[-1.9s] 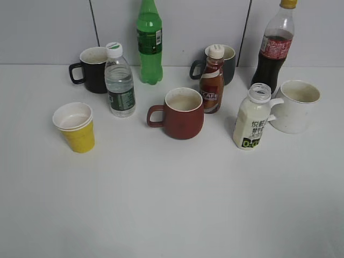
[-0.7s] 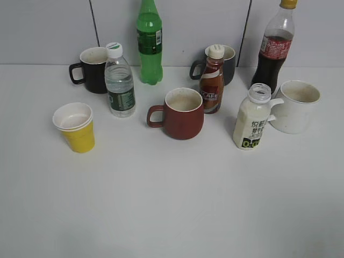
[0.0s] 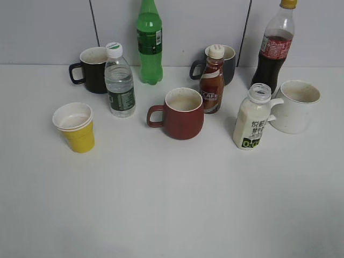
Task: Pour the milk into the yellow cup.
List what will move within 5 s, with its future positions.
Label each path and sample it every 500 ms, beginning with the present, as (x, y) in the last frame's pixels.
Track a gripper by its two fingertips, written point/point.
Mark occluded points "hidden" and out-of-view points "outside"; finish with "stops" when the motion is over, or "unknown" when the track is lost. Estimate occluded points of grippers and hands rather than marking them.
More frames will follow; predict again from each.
yellow paper cup: (75, 127) (75, 127) (75, 127) (75, 127) (75, 127) (75, 127) (75, 127) (76, 124) (77, 121) (82, 113) (87, 105)
robot's left gripper: outside outside outside outside/(8, 66) (13, 136)/(26, 137) (42, 147)/(65, 155) (65, 132)/(87, 143) (81, 124)/(101, 135) (84, 123)/(96, 129) (85, 109)/(97, 117) (95, 103)/(105, 112)
robot's right gripper: outside outside outside (294, 54)/(330, 48) (273, 121)/(301, 115) (261, 145)/(287, 136) (261, 146)/(287, 137) (262, 146)/(288, 136) (255, 142)/(280, 133) (245, 136)/(272, 127) (235, 127)/(260, 119)

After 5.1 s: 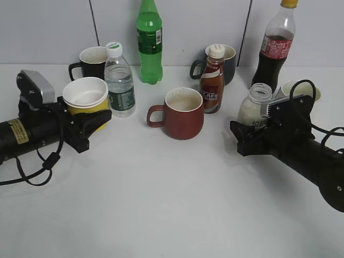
yellow paper cup: (88, 104) (108, 109) (122, 113) (149, 111) (157, 114) (161, 118) (164, 122) (168, 126) (168, 128) (169, 129) (165, 127)
white milk bottle: (253, 117) (252, 114) (244, 92) (209, 73) (206, 72) (203, 74) (201, 75) (198, 77) (198, 77) (198, 77) (200, 73)
robot's left gripper: (98, 104)/(108, 113) (119, 109)/(129, 119) (132, 114)/(142, 124) (161, 111)/(171, 122) (169, 115)/(179, 126) (173, 120)/(182, 132) (179, 126)/(187, 141) (180, 128)/(187, 142) (181, 131)/(188, 146) stops
robot's right gripper: (234, 126)/(258, 118) (236, 126)/(253, 121) (227, 105)/(244, 96) (195, 82)/(209, 63) (191, 80)/(200, 56) (193, 80)/(197, 56) stops

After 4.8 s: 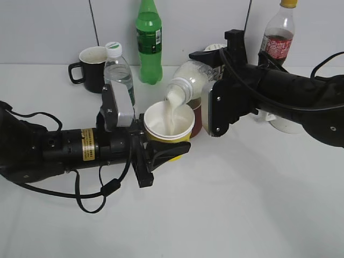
yellow paper cup: (169, 130) (156, 121) (143, 113) (130, 113) (117, 117) (105, 120) (101, 121) stops
white milk bottle: (198, 77) (204, 65) (209, 52) (221, 63) (235, 82) (248, 100) (247, 100) (244, 106) (240, 112) (239, 114) (239, 114)
robot's left gripper: (181, 131)/(188, 146) (180, 129)/(187, 144) (163, 114)/(172, 127) (113, 112)/(123, 120) (103, 121)/(114, 127) (110, 122)/(121, 128) (104, 123)/(122, 132) (96, 124)/(116, 132) (89, 130)/(110, 138) (82, 136)/(103, 145) (62, 122)/(87, 130)
robot's right gripper: (195, 79)/(195, 56) (193, 80)/(196, 55) (199, 62)/(214, 42) (210, 71)/(229, 61) (239, 95)/(259, 88) (233, 114)/(252, 107) (231, 113)/(249, 106) (231, 113)/(249, 107) (224, 124)/(241, 118) (222, 127)/(245, 119) (232, 130)/(257, 123)

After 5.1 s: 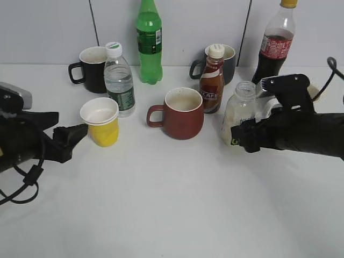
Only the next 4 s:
robot's left gripper: (58, 119)/(83, 128) (16, 115)/(46, 119) outside outside outside stops
robot's right gripper: (235, 132)/(260, 126) (260, 128)/(289, 125) (285, 151)/(315, 141) outside outside outside outside outside outside

